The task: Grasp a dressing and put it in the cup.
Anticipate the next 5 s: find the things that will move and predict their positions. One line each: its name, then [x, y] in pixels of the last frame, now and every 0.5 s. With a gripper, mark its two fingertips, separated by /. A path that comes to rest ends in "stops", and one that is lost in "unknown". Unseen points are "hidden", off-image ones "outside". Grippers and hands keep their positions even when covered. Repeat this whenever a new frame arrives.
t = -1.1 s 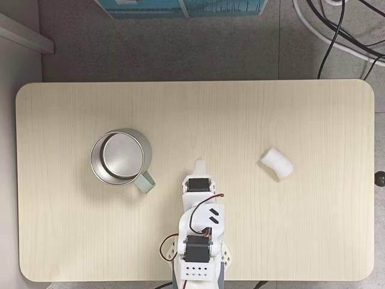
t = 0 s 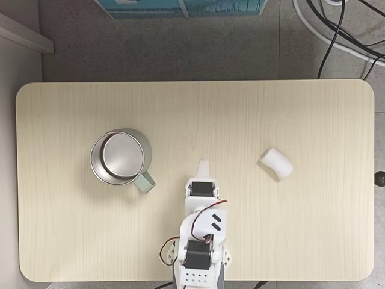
white rolled dressing: [277, 163] [277, 163] [277, 163] [277, 164] [277, 164] hidden hidden hidden [129, 158] [123, 156] [120, 155]
white robot gripper: [204, 159]/[204, 163] [239, 157]/[234, 166] [279, 147]/[267, 167] [281, 153]/[266, 174] [280, 159]/[269, 172] [273, 163]/[265, 175] [267, 167]/[261, 177] [205, 157]/[205, 168] [123, 154]/[131, 165] [115, 150]/[128, 164] [97, 144]/[126, 166]

